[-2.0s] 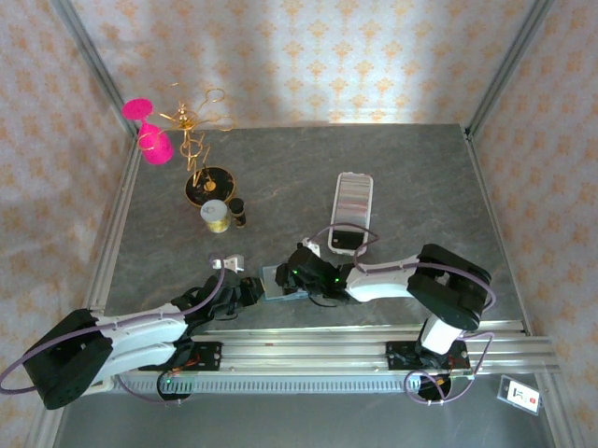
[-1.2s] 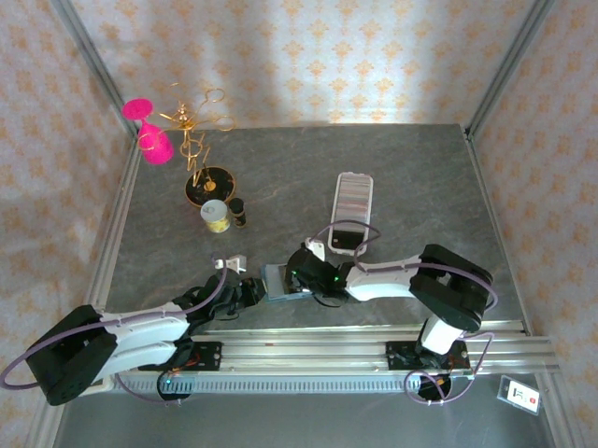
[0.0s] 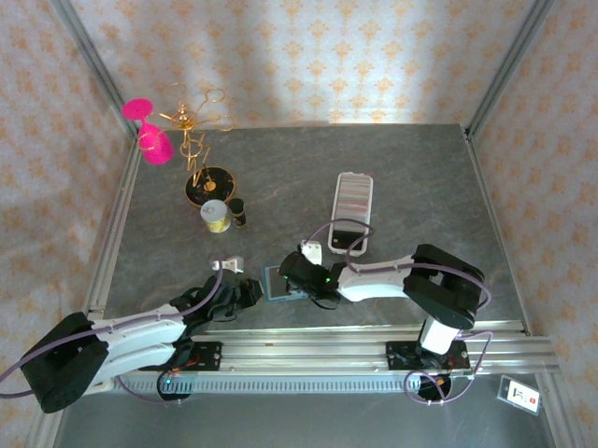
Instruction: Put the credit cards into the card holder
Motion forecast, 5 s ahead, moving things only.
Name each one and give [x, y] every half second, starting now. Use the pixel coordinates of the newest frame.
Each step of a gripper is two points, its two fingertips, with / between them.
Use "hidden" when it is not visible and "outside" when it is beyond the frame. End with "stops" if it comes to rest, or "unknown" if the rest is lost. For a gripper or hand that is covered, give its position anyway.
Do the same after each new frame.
robot's left gripper: [259, 287]/[261, 286] [262, 285]/[263, 285] [260, 283]/[263, 282] [253, 277]/[259, 275] [268, 274]/[270, 273] [271, 277]/[273, 277] [270, 281]/[272, 280] stops
robot's right gripper: [297, 274]/[297, 274] [291, 274]/[291, 274] [287, 273]/[291, 273] [292, 263]/[298, 263] [299, 276]/[307, 276] [298, 279]/[310, 280] [297, 281]/[310, 282] [289, 281]/[302, 282] [284, 278]/[296, 279] [290, 274]/[305, 276] [284, 276]/[295, 277]

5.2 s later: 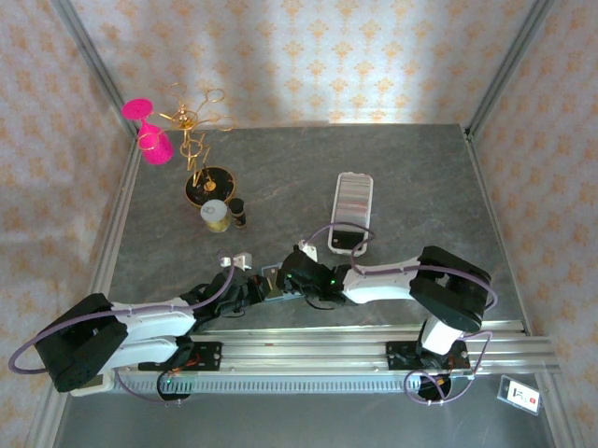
robot's left gripper: [268, 283]/[269, 282] [266, 283]/[268, 282] [254, 279]/[257, 278] [243, 282]/[246, 280] [237, 277]/[241, 275] [243, 284]/[249, 281] [249, 284]/[256, 281] stops
robot's right gripper: [281, 277]/[288, 278] [275, 276]/[280, 277] [272, 278]/[277, 279] [262, 276]/[268, 277] [246, 269]/[252, 270] [281, 267]/[298, 269] [290, 274]/[307, 275] [278, 275]/[295, 277] [271, 277]/[287, 280] [267, 276]/[282, 279] [287, 269]/[302, 270]

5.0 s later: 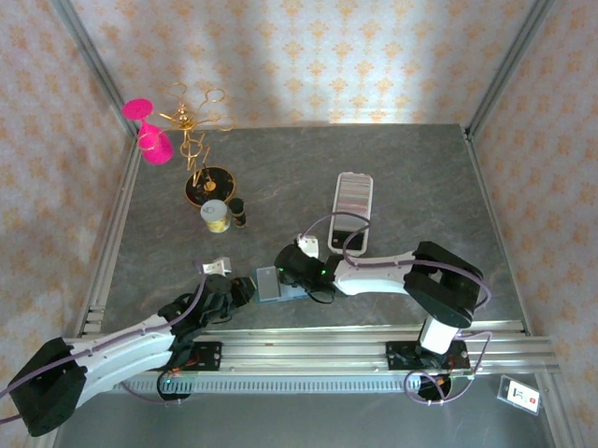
robot's left gripper: [249, 283]/[252, 282] [249, 277]/[255, 275] [256, 276]/[262, 274] [278, 288]/[281, 287] [271, 291]/[274, 291] [261, 285]/[264, 284] stops
robot's right gripper: [286, 269]/[302, 270] [302, 236]/[315, 233] [344, 208]/[356, 189] [349, 226]/[356, 201] [346, 233]/[351, 207] [350, 234]/[351, 215] [351, 230]/[351, 221] [351, 227]/[351, 225] [352, 227]/[352, 224] [353, 223]/[353, 220] [352, 220]/[353, 219]

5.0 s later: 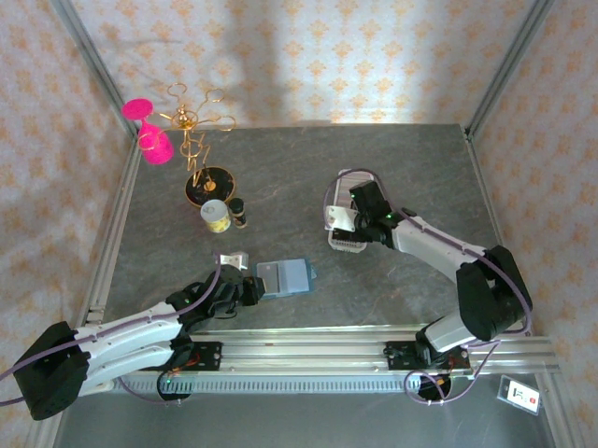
black credit card: [348, 235] [348, 238] [348, 239] [348, 235] [348, 234] [348, 234] [348, 234] [344, 236] [327, 248] [311, 261] [295, 271]
robot's right gripper: [352, 220]/[352, 219] [350, 226]/[352, 215] [347, 239]/[350, 212] [345, 235]/[346, 214] [345, 226]/[346, 217] [347, 223]/[348, 219] [348, 222]/[348, 222] [347, 221]/[347, 221] [337, 213]/[337, 213] [319, 255]/[319, 255] [298, 265]/[298, 265]

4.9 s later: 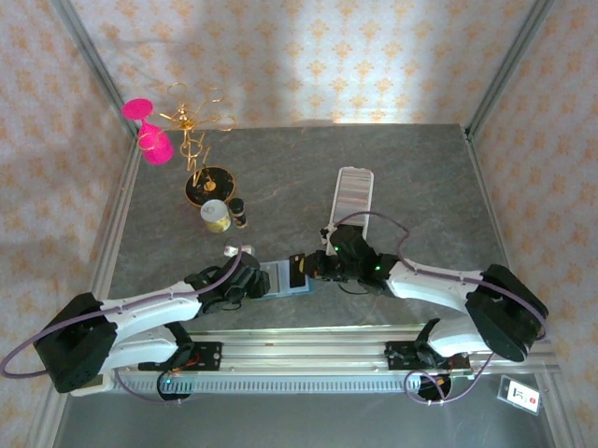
black credit card: [297, 271] [289, 270] [287, 271] [286, 273] [284, 277] [283, 277] [280, 277] [274, 277] stops
robot's right gripper: [302, 266]/[302, 266] [292, 265]/[292, 265] [292, 266]/[292, 266] [290, 270]/[290, 270] [288, 274]/[288, 274] [283, 274]/[283, 274] [284, 276]/[289, 276] [280, 275]/[283, 275] [281, 274]/[284, 274] [280, 274]/[281, 274] [271, 271]/[278, 272]

